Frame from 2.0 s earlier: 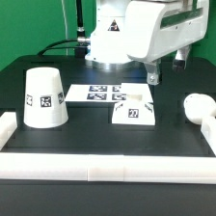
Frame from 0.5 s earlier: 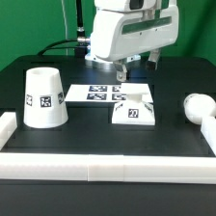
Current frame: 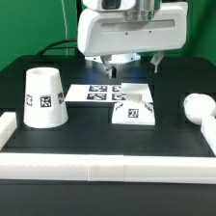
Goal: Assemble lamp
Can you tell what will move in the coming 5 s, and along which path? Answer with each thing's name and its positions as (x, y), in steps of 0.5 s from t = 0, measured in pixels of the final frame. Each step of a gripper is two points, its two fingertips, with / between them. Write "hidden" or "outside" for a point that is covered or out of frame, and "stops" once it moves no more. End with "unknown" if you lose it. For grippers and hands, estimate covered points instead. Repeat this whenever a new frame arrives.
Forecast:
white lamp base: (134, 107) (134, 107) (134, 107) (134, 107) (138, 109) (142, 111) (158, 125) (186, 141) (192, 144) (194, 146) (194, 146)
gripper: (114, 77)/(148, 74) (115, 78)/(152, 77) (117, 91)/(153, 92) (121, 94)/(151, 95) (123, 94)/(149, 95) (127, 97)/(154, 98) (145, 114)/(176, 113) (172, 131)/(206, 129) (177, 135)/(213, 133) (172, 135)/outside (166, 109)/(209, 106)

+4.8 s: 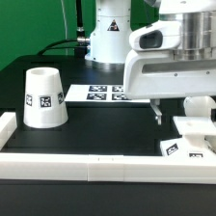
white lamp bulb: (200, 108) (200, 108) (200, 108) (200, 108) (200, 108) (200, 108) (200, 108) (200, 108) (198, 108) (196, 81) (192, 73)
gripper: (167, 123)/(212, 120) (181, 92)/outside (182, 92)/outside (181, 94)/outside (183, 93)/outside (183, 98)/outside (181, 104)/outside (181, 110)/(214, 109) (183, 111)/(212, 110) (179, 84)/(210, 79) (179, 80)/(210, 75)

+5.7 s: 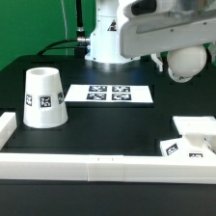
white lamp bulb: (186, 62) (190, 65) (202, 63) (200, 70) (199, 80) (197, 88) (198, 96) (199, 96) stops
gripper: (169, 70)/(206, 63) (170, 73)/(208, 67) (181, 62)/outside (182, 68)/outside (179, 79)/outside (180, 87)/outside (180, 94)/outside (176, 93)/outside (177, 68)/outside (179, 74)/outside (180, 80)/outside

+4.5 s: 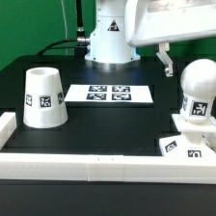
gripper: (179, 74)/outside (180, 80)/outside (178, 81)/outside (183, 84)/outside (184, 85)/outside (181, 85)/outside (178, 84)/outside (179, 82)/outside (187, 82)/outside (192, 81)/(210, 88) (189, 80)/outside

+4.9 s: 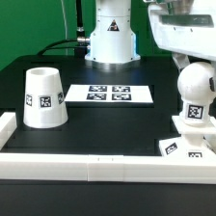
gripper: (190, 79)/outside (183, 83)/outside (178, 81)/outside (181, 84)/outside (190, 91)/(214, 82) (198, 93)/(204, 82) (202, 95)/(197, 83) (199, 94)/(198, 84) (187, 94)/(206, 85) (181, 92)/(211, 86) (175, 90)/(214, 88)

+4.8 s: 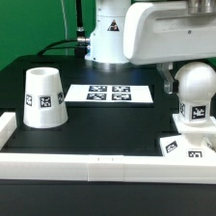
gripper: (176, 91)/(214, 87) (175, 90)/outside (179, 88)/(214, 93) (185, 86)/(214, 94) (178, 87)/outside (174, 90)/outside (175, 92)/outside (179, 94)/(212, 85) (186, 97)/(205, 85) (205, 97)/(203, 86) outside/(193, 88)

